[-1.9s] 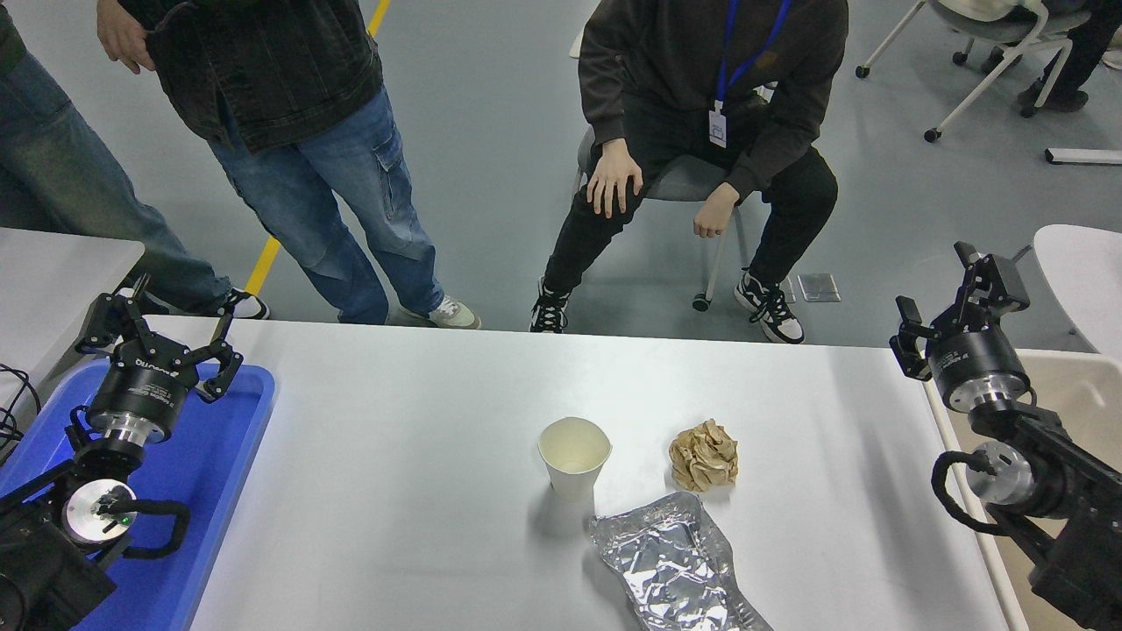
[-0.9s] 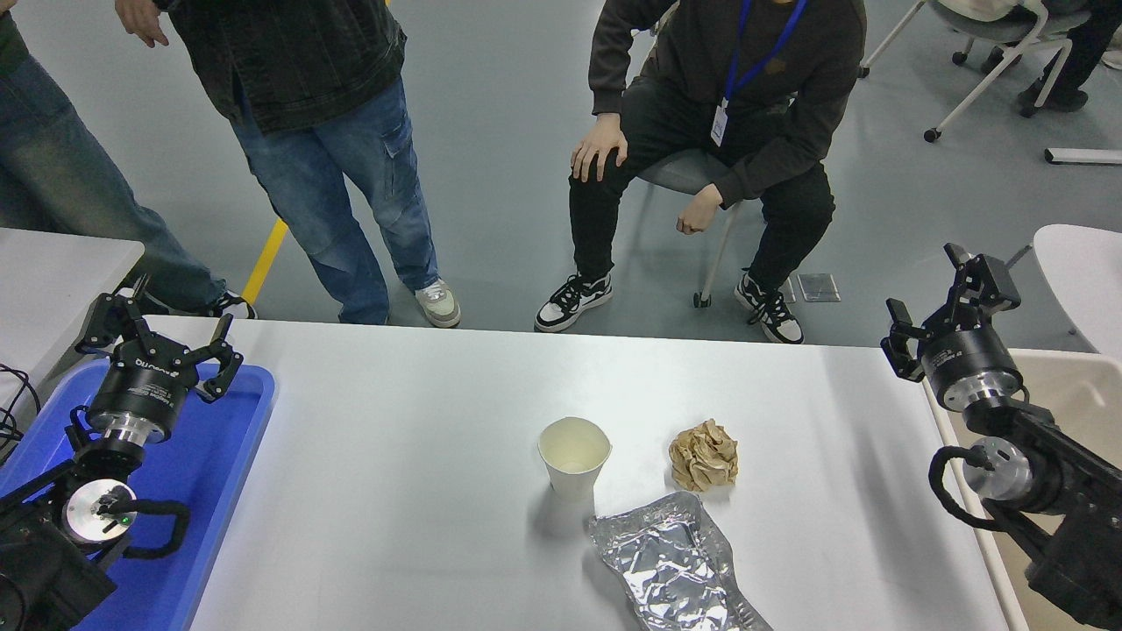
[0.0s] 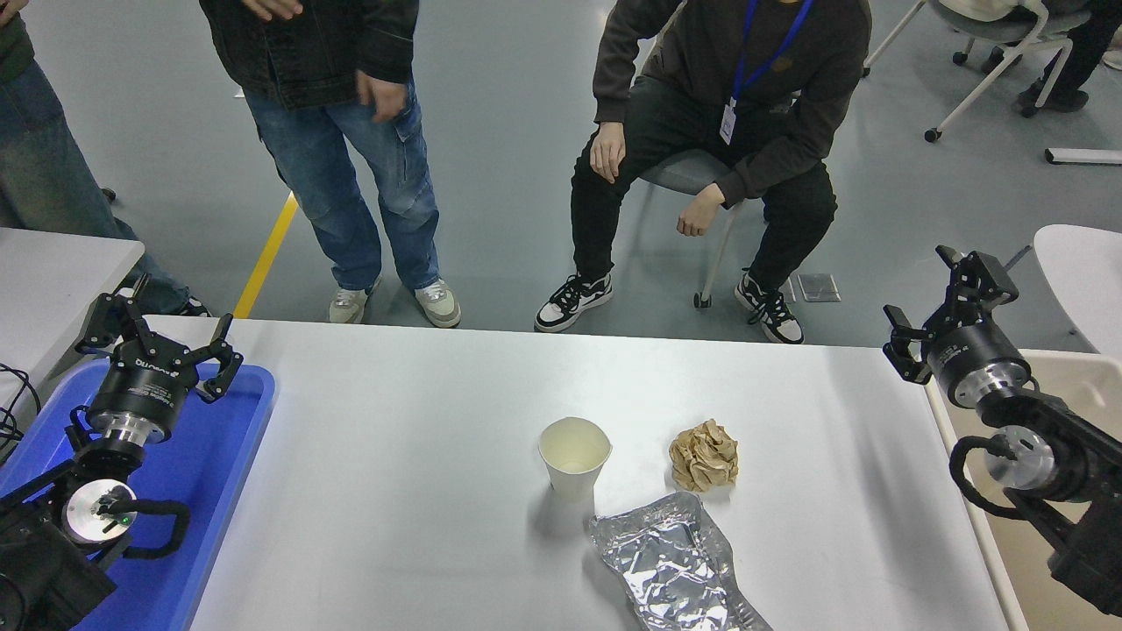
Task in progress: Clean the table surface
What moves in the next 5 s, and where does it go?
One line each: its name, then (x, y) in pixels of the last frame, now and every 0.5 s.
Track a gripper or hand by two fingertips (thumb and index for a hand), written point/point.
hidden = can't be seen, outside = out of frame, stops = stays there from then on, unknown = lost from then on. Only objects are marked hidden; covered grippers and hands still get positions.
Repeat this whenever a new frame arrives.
white paper cup: (573, 459) (573, 459) (573, 459) (573, 459) (573, 459) (573, 459) (573, 459) (573, 459) (571, 450) (566, 420) (572, 365)
robot's right gripper: (945, 241)/(895, 296) (919, 222)/(876, 280) (815, 231)/(803, 292) (690, 285)/(716, 335) (584, 362)/(635, 389) (565, 403)/(626, 417) (551, 427)/(613, 433) (566, 444)/(598, 444) (587, 446)/(587, 446) (578, 428)/(578, 428) (587, 366)/(587, 366)

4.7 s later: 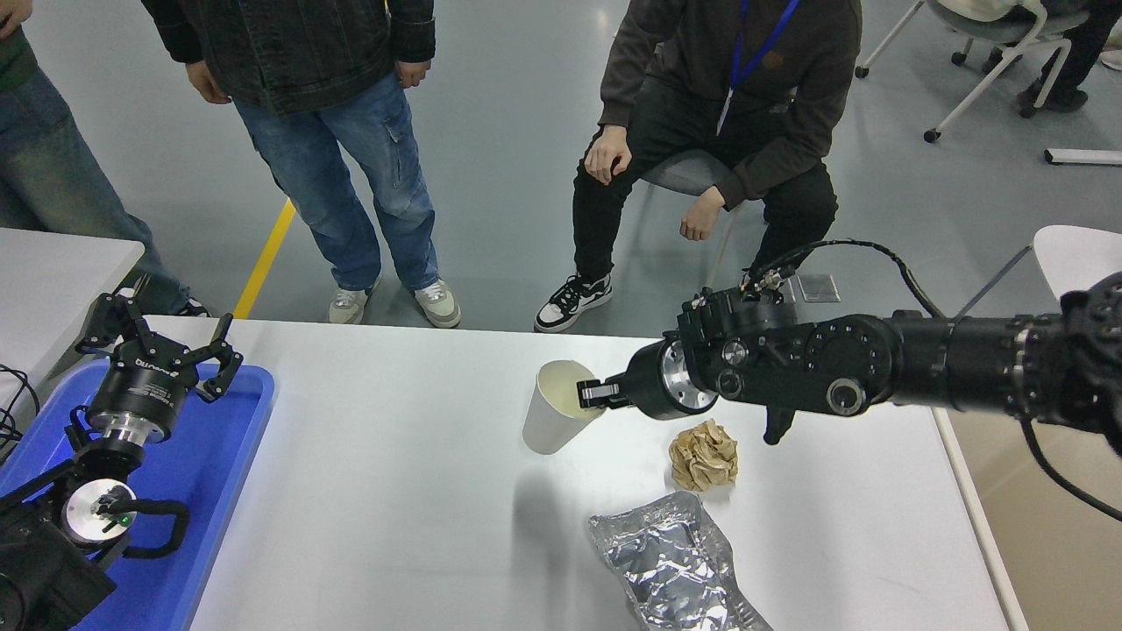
white paper cup: (563, 405) (588, 341) (650, 286) (738, 264) (868, 272) (993, 321) (1064, 352) (1104, 403) (1117, 447) (1119, 466) (1117, 478)
robot's right gripper: (579, 406)/(579, 406) (602, 336)/(602, 336) (670, 280)/(670, 280) (770, 263)/(770, 263) (917, 277)/(917, 277) (1037, 338)/(1037, 338) (1119, 375)/(1119, 375) outside outside outside outside

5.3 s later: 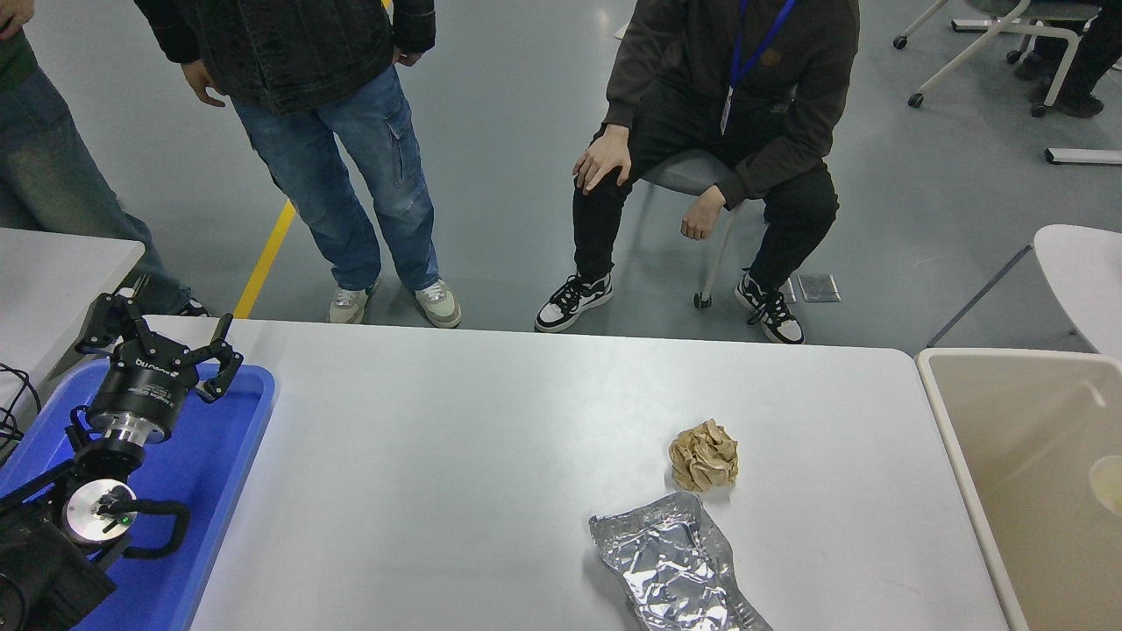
seated person's left hand: (619, 184)/(587, 191) (619, 184)/(587, 193) (619, 184)/(594, 194) (619, 184)/(594, 195) (619, 184)/(594, 195) (638, 153)/(607, 176) outside outside outside outside (669, 96)/(656, 82)
seated person's right hand: (684, 219)/(682, 233) (684, 219)/(682, 233) (684, 219)/(682, 233) (684, 219)/(682, 233) (684, 219)/(682, 233) (687, 220)/(685, 234) (705, 231)/(704, 243) (709, 226)/(709, 236) (705, 231)/(705, 242) stops
robot's right gripper: outside outside outside outside outside outside (1103, 280)/(1026, 333) (1035, 271)/(957, 320) (1034, 274)/(950, 318) (1000, 276)/(929, 321) (974, 278)/(905, 321)

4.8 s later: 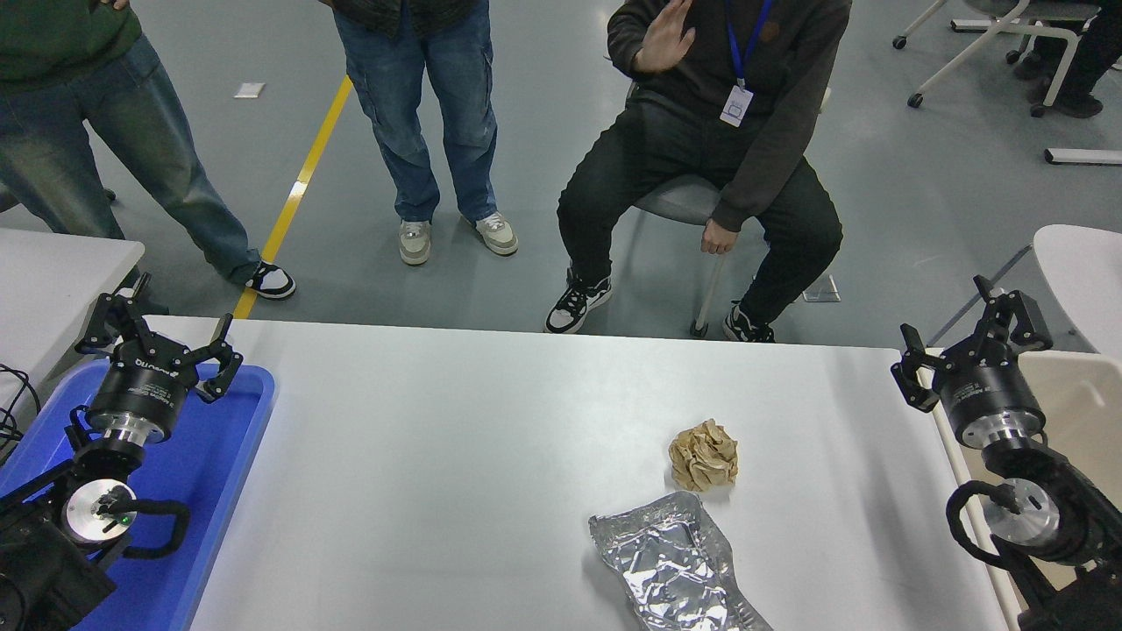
silver foil bag: (677, 570) (677, 570) (677, 570) (677, 570) (677, 570) (677, 570) (677, 570) (677, 570) (677, 570) (676, 568) (685, 549)
seated person's left hand: (692, 32)/(687, 0) (630, 205)/(604, 220) (626, 211)/(608, 222) (627, 212)/(610, 221) (628, 212)/(610, 221) (628, 212)/(610, 221) (628, 212)/(610, 221) (628, 212)/(610, 221) (628, 212)/(610, 221) outside outside
robot's right gripper: (983, 275)/(913, 319) (969, 281)/(901, 324) (960, 281)/(893, 325) (874, 259)/(833, 316) (710, 377)/(733, 416) (676, 482)/(720, 473) (677, 505)/(726, 483) (677, 533)/(726, 509) (683, 536)/(697, 530) (696, 530)/(696, 530) (705, 509)/(705, 509)

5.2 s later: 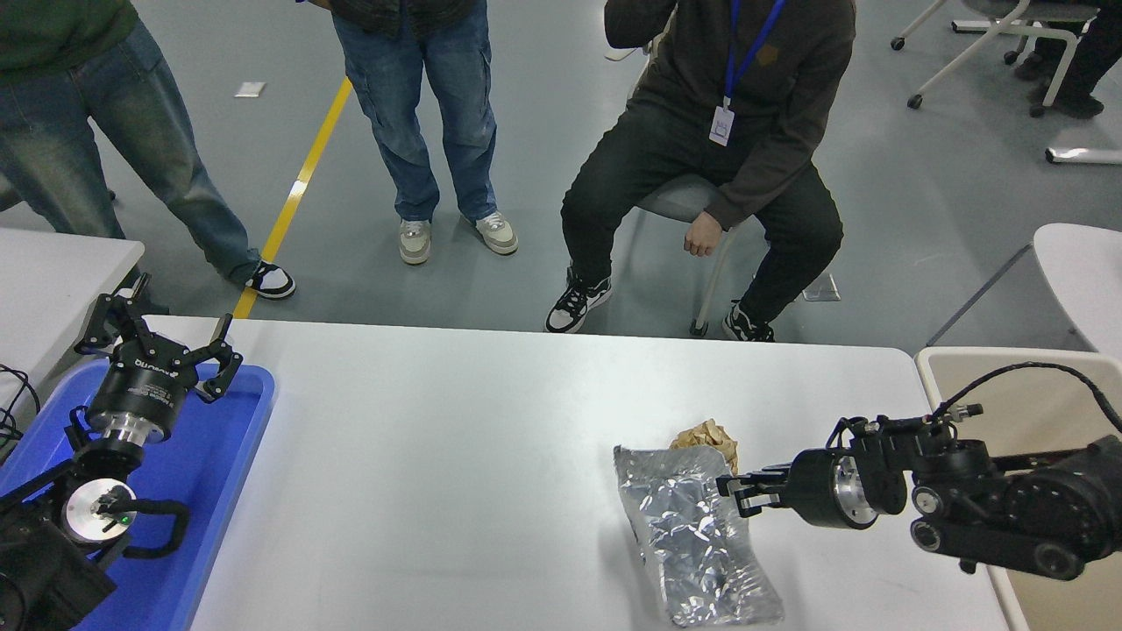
silver foil bag: (692, 536) (727, 460) (770, 398) (842, 362) (972, 339) (1070, 351) (1105, 394) (1105, 443) (1092, 464) (1089, 467) (1046, 511)
seated person's left hand: outside outside outside outside outside outside outside outside outside (645, 196)/(624, 216) (625, 193)/(599, 211)
robot's right gripper: (719, 476)/(719, 476) (749, 410)/(749, 410) (788, 352)/(788, 352) (868, 322)/(868, 322) (1036, 298)/(1036, 298) outside outside outside outside outside outside

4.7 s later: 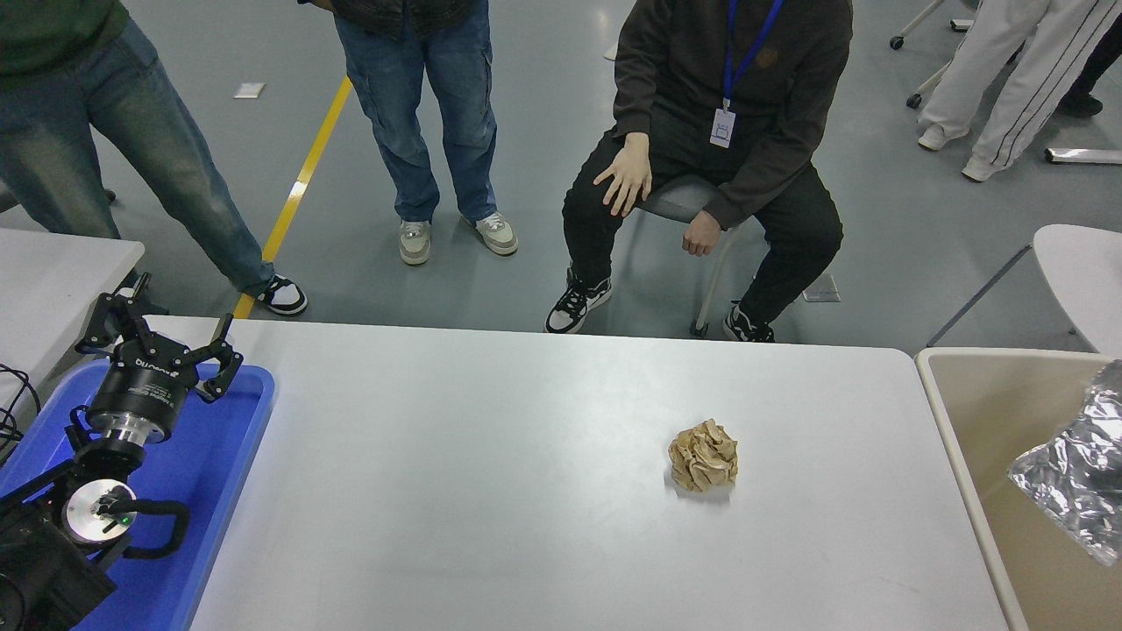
silver foil bag: (1090, 468) (1016, 541) hidden hidden hidden hidden hidden hidden hidden hidden hidden
seated person's left hand: (645, 196)/(624, 216) (610, 191)/(583, 209) (627, 176)/(597, 189) (634, 170)/(603, 182) stops
seated person's right hand: (685, 235)/(684, 247) (685, 231)/(684, 245) (684, 230)/(682, 244) (683, 228)/(681, 242) (684, 226)/(682, 240) (684, 226)/(684, 240) (684, 225)/(683, 239) (700, 181)/(701, 192) (773, 7)/(790, 0) (771, 10)/(800, 0) (771, 18)/(796, 0)
robot's right gripper: outside outside outside outside outside outside/(1116, 370) (1076, 250)/(995, 303) (1009, 246)/(931, 294) (985, 265)/(915, 307) (947, 279)/(887, 321) (940, 285)/(881, 328)

